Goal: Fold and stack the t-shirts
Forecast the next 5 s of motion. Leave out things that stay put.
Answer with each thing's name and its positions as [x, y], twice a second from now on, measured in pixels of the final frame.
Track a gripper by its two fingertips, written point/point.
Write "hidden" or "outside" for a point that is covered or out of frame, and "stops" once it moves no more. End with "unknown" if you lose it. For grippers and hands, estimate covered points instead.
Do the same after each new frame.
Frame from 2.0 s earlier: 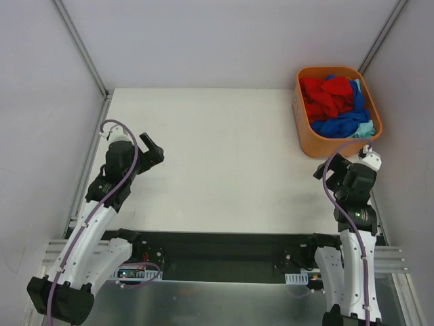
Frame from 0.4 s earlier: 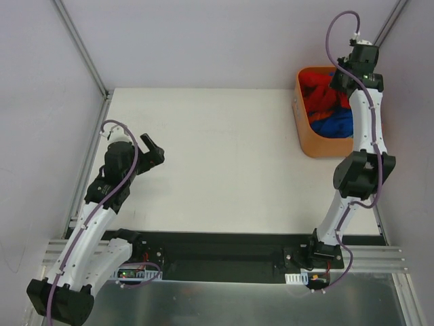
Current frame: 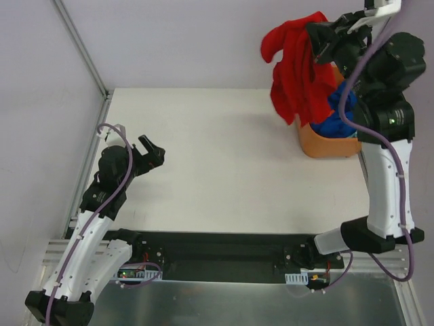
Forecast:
red t-shirt: [302, 71] [237, 145] [230, 165] [231, 165] [231, 165] [231, 162] [220, 154] [225, 148] [240, 163] [205, 184] [205, 182]
robot's left gripper: [141, 158]/[162, 149] [138, 159]/[159, 151] [143, 182]/[164, 170] [154, 209]/[171, 195] [172, 202]/[181, 192] [177, 189]/[177, 189] [156, 140]/[156, 140] [94, 123]/[94, 123] [121, 61]/[122, 61] [142, 110]/[165, 104] [167, 172]/[189, 164]
robot's right gripper: [310, 23]/[310, 23] [256, 74]/[256, 74] [251, 136]/[274, 134] [192, 157]/[211, 147] [187, 158]/[201, 149] [200, 149]/[200, 149] [277, 78]/[277, 78] [343, 83]/[343, 83] [297, 37]/[297, 37] [243, 107]/[263, 102] [224, 123]/[244, 115]

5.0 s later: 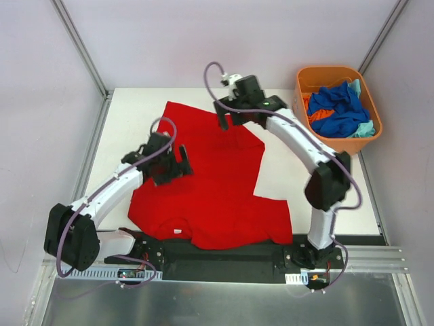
red t-shirt: [205, 182] [205, 182] [205, 178] [201, 156] [201, 149] [201, 149] [201, 149] [202, 149] [207, 142] [195, 151] [194, 178]
robot's left gripper: [169, 179]/[191, 172] [162, 210]/[183, 197] [154, 201]/[173, 186] [168, 125]/[184, 114] [186, 109]/[205, 101] [145, 175]/[166, 162] [133, 218]/[152, 201] [146, 209]/[155, 202] [156, 196]/[156, 196] [97, 111]/[98, 111] [35, 106]/[36, 106]
robot's right gripper: [221, 125]/[241, 117] [235, 149]/[248, 144] [244, 145]/[245, 145] [249, 165]/[249, 165] [241, 161]/[253, 161] [242, 165]/[252, 165] [242, 167]/[250, 167] [248, 168]/[249, 168] [267, 165]/[267, 165] [327, 123]/[327, 123] [379, 118]/[379, 118]

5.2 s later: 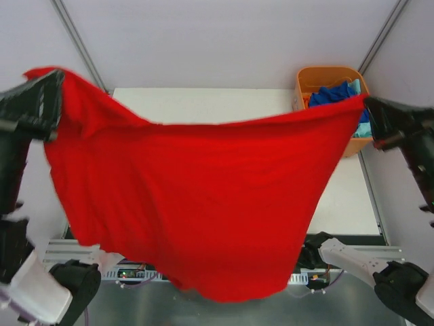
red t-shirt: [199, 189] [208, 121] [200, 69] [211, 129] [213, 149] [216, 155] [220, 161] [221, 151] [222, 146] stops
robot's left gripper: [59, 64]/[60, 64] [131, 20]/[132, 20] [98, 17]/[99, 16] [160, 169]/[161, 168] [173, 193]/[174, 192] [161, 198]/[162, 198] [162, 198]/[163, 198] [169, 153]/[170, 153] [179, 127]/[179, 127] [186, 116]/[191, 115] [171, 119]/[190, 115]
robot's right gripper: [365, 93]/[365, 93] [308, 42]/[308, 42] [330, 45]/[330, 45] [286, 154]/[286, 154] [289, 186]/[289, 186] [302, 200]/[302, 200] [306, 205]/[306, 205] [303, 180]/[303, 180] [304, 167]/[304, 167] [304, 158]/[305, 158] [284, 155]/[307, 158]

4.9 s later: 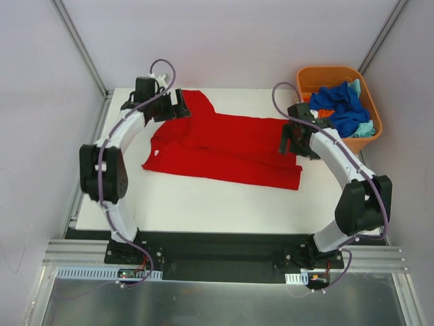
red t-shirt: [222, 144] [222, 145] [218, 154] [214, 173] stops
robot's left gripper: [173, 117]/[191, 114] [168, 162]/[186, 153] [159, 185]/[176, 173] [153, 202]/[169, 185] [162, 179]/[171, 173] [167, 181]/[173, 178] [175, 174]/[176, 173] [190, 149]/[190, 149] [190, 146]/[210, 137] [163, 102]/[183, 94] [161, 113]/[179, 110]
robot's right gripper: [286, 154]/[309, 158] [260, 170]/[282, 171] [256, 190]/[277, 188] [257, 200]/[280, 197] [256, 193]/[279, 190] [259, 191]/[282, 189] [261, 190]/[284, 188] [267, 187]/[290, 186] [271, 179]/[295, 179] [269, 149]/[292, 151] [273, 152]/[295, 154]

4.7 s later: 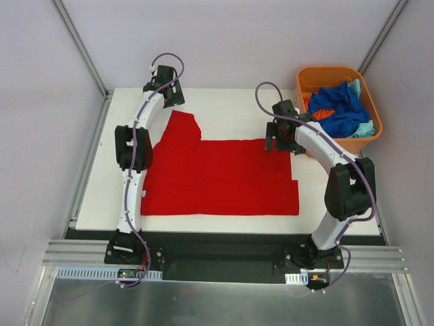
red t-shirt: [214, 173] [214, 173] [214, 173] [214, 173] [214, 173] [215, 174] [215, 175] [215, 176] [215, 177] [217, 184] [217, 188]
robot's left gripper: [159, 107]/[179, 103] [164, 110]/[182, 108] [171, 118]/[184, 115] [175, 119]/[176, 119] [184, 110]/[184, 110] [186, 124]/[186, 124] [188, 125]/[188, 125] [186, 129]/[186, 129] [179, 143]/[179, 143] [169, 169]/[170, 169] [163, 175]/[163, 175]
robot's right gripper: [272, 151]/[295, 153] [271, 154]/[293, 156] [273, 155]/[295, 157] [275, 154]/[297, 156] [274, 131]/[294, 133] [278, 133]/[293, 136] [279, 137]/[288, 140] [283, 141]/[283, 141] [286, 145]/[286, 145] [290, 158]/[290, 158] [295, 163]/[295, 163]

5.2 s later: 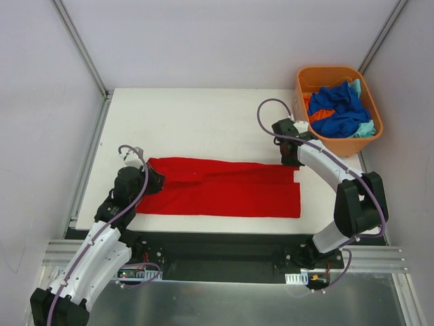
robot's left gripper: [163, 176]/[164, 175] [161, 186]/[171, 183] [153, 184]/[172, 173] [154, 177]/[166, 167] [157, 177]/[166, 170] [157, 176]/[163, 172] [156, 176]/[161, 172] stops
robot's right gripper: [295, 164]/[295, 164] [288, 174]/[302, 175] [257, 176]/[279, 174] [184, 170]/[198, 162] [179, 176]/[190, 170] [183, 184]/[187, 181] [189, 195]/[189, 195] [188, 211]/[197, 202] [171, 191]/[187, 178] [170, 201]/[183, 188] [178, 217]/[190, 202]

